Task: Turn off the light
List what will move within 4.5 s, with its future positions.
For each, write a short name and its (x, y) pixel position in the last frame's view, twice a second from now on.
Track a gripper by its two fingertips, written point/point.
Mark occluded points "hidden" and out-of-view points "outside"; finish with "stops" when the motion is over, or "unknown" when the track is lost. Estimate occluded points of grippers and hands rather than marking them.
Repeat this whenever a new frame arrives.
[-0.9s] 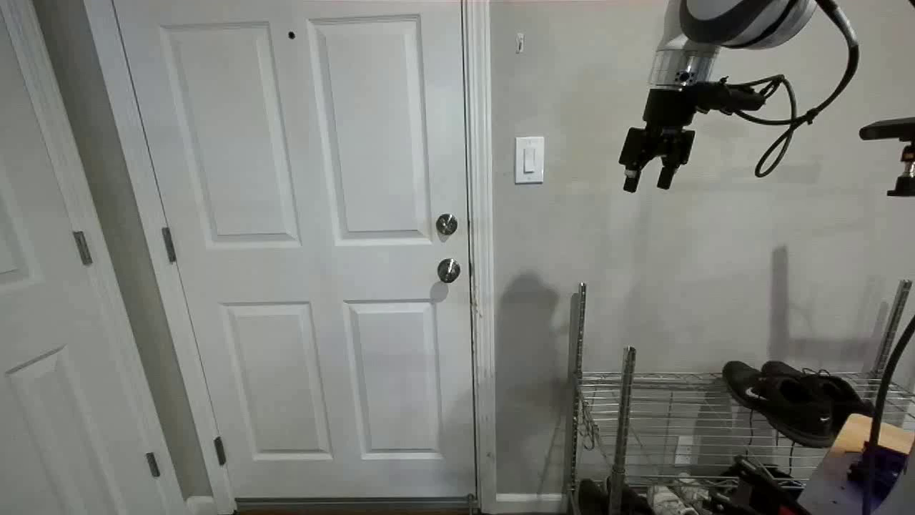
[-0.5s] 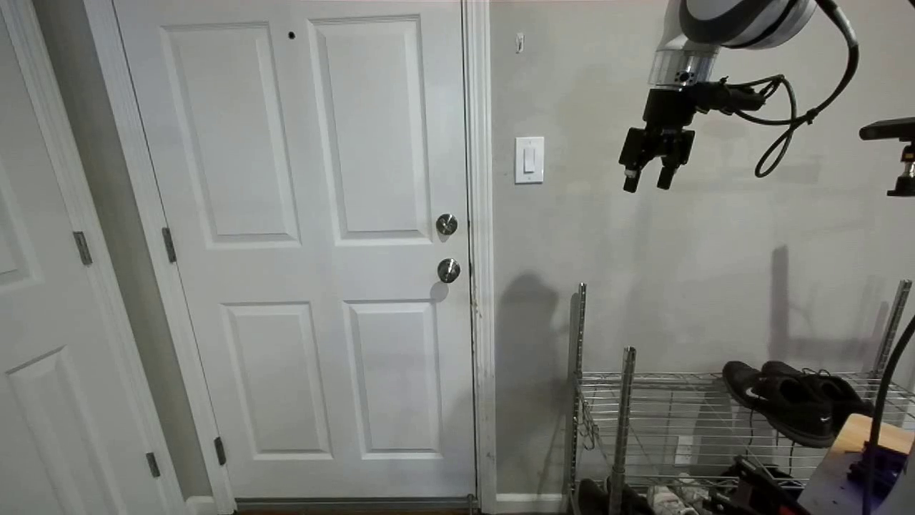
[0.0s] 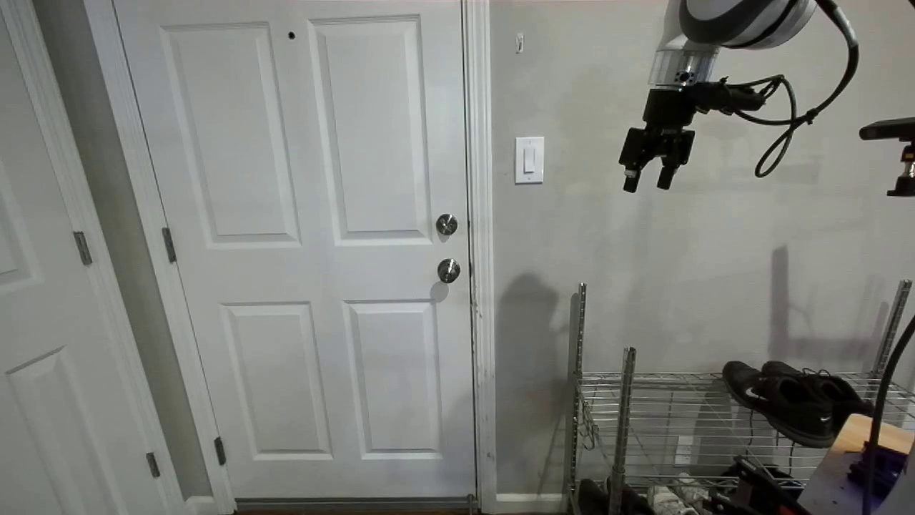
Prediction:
robot gripper: (629, 190)/(663, 187) (607, 202)/(628, 202) (585, 213)/(593, 217) (564, 208)/(567, 217) (543, 192)/(547, 206) (533, 177)/(537, 191) (528, 171)/(532, 181) (525, 169)/(529, 177) stops

